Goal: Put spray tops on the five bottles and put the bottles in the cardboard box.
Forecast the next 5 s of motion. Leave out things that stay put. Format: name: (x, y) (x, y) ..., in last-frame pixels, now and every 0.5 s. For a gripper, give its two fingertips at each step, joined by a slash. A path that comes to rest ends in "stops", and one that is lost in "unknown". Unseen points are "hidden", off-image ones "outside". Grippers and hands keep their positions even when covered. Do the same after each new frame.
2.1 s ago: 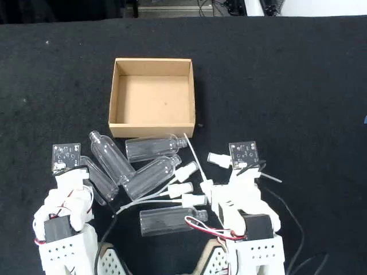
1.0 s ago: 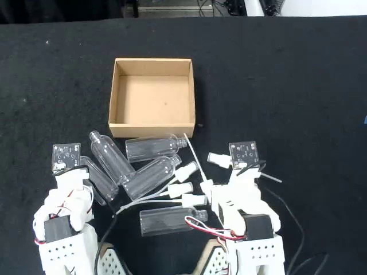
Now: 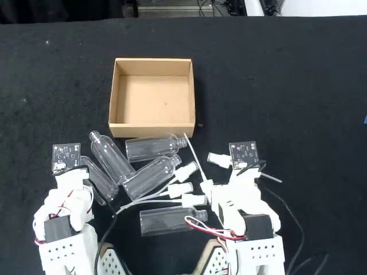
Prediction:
clear plastic bottle: (93, 179) (93, 179) (93, 179) (93, 179) (93, 179) (83, 183) (66, 191) (61, 194) (59, 195) (54, 179) (37, 189)
left gripper: (78, 179)/(84, 179) (72, 178)/(78, 178) (49, 179)/(58, 178) (46, 180)/(71, 178) (57, 188)/(95, 175) (57, 191)/(91, 173) (48, 194)/(75, 174) (47, 195)/(69, 174) (47, 196)/(67, 175) (40, 173)/(62, 158) (30, 175)/(55, 177)
right gripper: (235, 175)/(241, 175) (233, 174)/(238, 173) (223, 164)/(229, 161) (222, 141)/(229, 138) (215, 145)/(222, 142) (212, 151)/(219, 148) stops

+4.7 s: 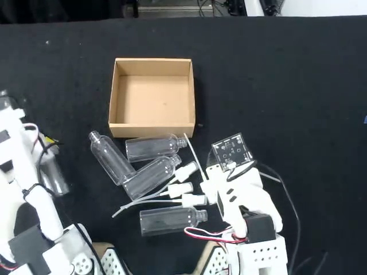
clear plastic bottle: (50, 168) (28, 203) (26, 208) (24, 211) (24, 211) (43, 187) (56, 166) (57, 161) (59, 163) stops
left gripper: (36, 158)/(60, 147) (26, 187)/(53, 197) (22, 193)/(57, 202) (18, 198)/(59, 207) (19, 198)/(52, 208) (35, 179)/(63, 186) (44, 160)/(70, 157) (42, 153)/(67, 143) (43, 155)/(67, 144) stops
right gripper: (211, 151)/(217, 147) (211, 151)/(217, 147) (211, 151)/(217, 147) (211, 151)/(217, 147) (211, 151)/(217, 147) (211, 151)/(217, 147) (212, 153)/(218, 149) (216, 151)/(222, 147) (227, 146)/(235, 142) (245, 155)/(260, 145) (234, 168)/(250, 151)

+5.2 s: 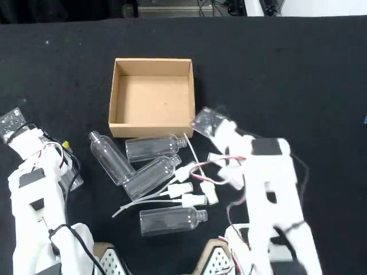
clear plastic bottle: (61, 164) (61, 164) (61, 164) (61, 164) (61, 163) (58, 156) (56, 149) (49, 141) (55, 128) (92, 114) (129, 114)
white spray top: (235, 165) (235, 165) hidden hidden hidden hidden hidden (206, 73) (169, 54) (170, 47) (180, 49)
left gripper: (45, 158)/(68, 143) (45, 158)/(68, 143) (45, 158)/(68, 143) (45, 158)/(68, 143) (44, 156)/(67, 141) (41, 150)/(64, 136) (38, 143)/(61, 130) (30, 134)/(54, 120) (36, 117)/(63, 104) (74, 98)/(105, 92) (114, 98)/(145, 99)
right gripper: (227, 171)/(241, 152) (224, 170)/(233, 153) (227, 166)/(234, 152) (268, 142)/(282, 139) (272, 140)/(286, 136) (251, 118)/(267, 114) (230, 97)/(248, 91) (194, 73)/(213, 66) (156, 53)/(177, 43) (155, 43)/(178, 33) (162, 44)/(191, 33)

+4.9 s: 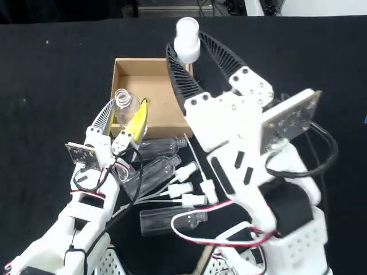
clear plastic bottle: (130, 115) (128, 113) (129, 113) (143, 117) (143, 119) (140, 118) (128, 115) (115, 111) (110, 98) (106, 82) (113, 74)
white spray top: (187, 48) (151, 53) (144, 57) (132, 60) (124, 62) (124, 73) (114, 83) (104, 93) (99, 77) (96, 54) (104, 46)
left gripper: (114, 99)/(145, 99) (112, 96)/(143, 99) (113, 96)/(144, 99) (127, 101)/(157, 108) (126, 103)/(157, 109) (123, 102)/(154, 108) (110, 99)/(142, 101) (96, 96)/(130, 94) (91, 82)/(124, 78) (88, 66)/(120, 61) (96, 57)/(127, 53)
right gripper: (169, 43)/(198, 32) (133, 49)/(161, 35) (126, 53)/(155, 39) (114, 56)/(140, 42) (108, 59)/(130, 44) (118, 73)/(137, 57) (159, 82)/(177, 71) (200, 91)/(216, 84) (216, 100)/(229, 96) (225, 110)/(237, 108) (226, 111)/(238, 110)

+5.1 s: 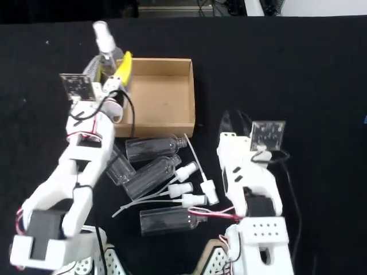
clear plastic bottle: (115, 73) (120, 72) (122, 72) (122, 73) (122, 76) (122, 78) (122, 78) (122, 78) (122, 78) (117, 78) (105, 78)
white spray top: (107, 45) (113, 46) (116, 48) (116, 49) (117, 52) (118, 54) (118, 54) (118, 54) (118, 54) (112, 54) (99, 54)
white spray top: (204, 178) (204, 178) (204, 178) (204, 178) (204, 178) (205, 179) (207, 180) (210, 186) (212, 191) stops
cardboard box: (152, 97) (152, 97) (151, 97) (148, 97) (146, 97) (148, 97) (153, 98) (163, 101) (168, 102) stops
left gripper: (98, 56)/(129, 52) (104, 54)/(134, 52) (107, 55)/(136, 54) (107, 56)/(136, 55) (107, 60)/(136, 59) (107, 62)/(136, 61) (107, 62)/(136, 61) (107, 62)/(136, 61) (107, 62)/(136, 61) (102, 62)/(131, 61) (89, 62)/(119, 59)
right gripper: (226, 111)/(237, 110) (207, 104)/(223, 105) (197, 106)/(215, 108) (191, 110)/(209, 112) (180, 110)/(200, 112) (179, 110)/(197, 111) (188, 112)/(199, 111) (200, 114)/(209, 111) (195, 117)/(206, 114) (177, 124)/(189, 119) (165, 137)/(176, 130)

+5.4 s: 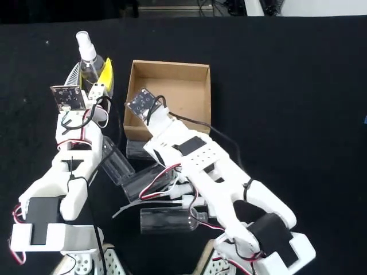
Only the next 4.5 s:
clear plastic bottle: (96, 77) (96, 77) (96, 77) (96, 77) (96, 77) (96, 77) (96, 77) (96, 77) (101, 77) (115, 84)
clear plastic bottle: (112, 159) (111, 159) (110, 159) (110, 159) (110, 159) (110, 159) (105, 163) (100, 166) stops
clear plastic bottle: (156, 151) (154, 154) (152, 157) (150, 158) (150, 158) (150, 158) (149, 166) (147, 177) stops
clear plastic bottle: (150, 182) (148, 185) (145, 189) (143, 191) (143, 191) (143, 191) (140, 195) (137, 203) stops
clear plastic bottle: (172, 221) (172, 221) (172, 222) (172, 222) (172, 222) (172, 222) (172, 225) (172, 233) stops
white spray top: (88, 53) (89, 53) (89, 53) (89, 53) (89, 53) (89, 53) (89, 53) (89, 53) (95, 53) (110, 60)
white spray top: (212, 191) (213, 199) (214, 208) (215, 213) stops
white spray top: (174, 183) (174, 184) (175, 185) (175, 186) (175, 186) (175, 186) (176, 188) (179, 192) stops
white spray top: (166, 195) (167, 197) (167, 198) (167, 199) (167, 199) (167, 199) (168, 201) (170, 208) stops
white spray top: (179, 202) (179, 204) (179, 205) (179, 206) (179, 206) (179, 206) (181, 208) (182, 216) stops
cardboard box: (168, 102) (170, 106) (173, 111) (174, 113) (174, 113) (173, 113) (168, 117) (158, 124) stops
left gripper: (79, 62)/(108, 58) (79, 62)/(109, 58) (80, 62)/(109, 58) (80, 62)/(109, 58) (80, 62)/(109, 58) (80, 62)/(109, 58) (80, 62)/(109, 58) (80, 62)/(109, 58) (85, 61)/(115, 58) (100, 66)/(130, 65)
right gripper: (156, 147)/(165, 139) (156, 150)/(165, 142) (156, 153)/(165, 145) (165, 148)/(174, 141) (188, 131)/(198, 126) (211, 113)/(221, 112) (212, 107)/(222, 105) (199, 109)/(208, 103) (199, 99)/(208, 94) (228, 107)/(238, 106)

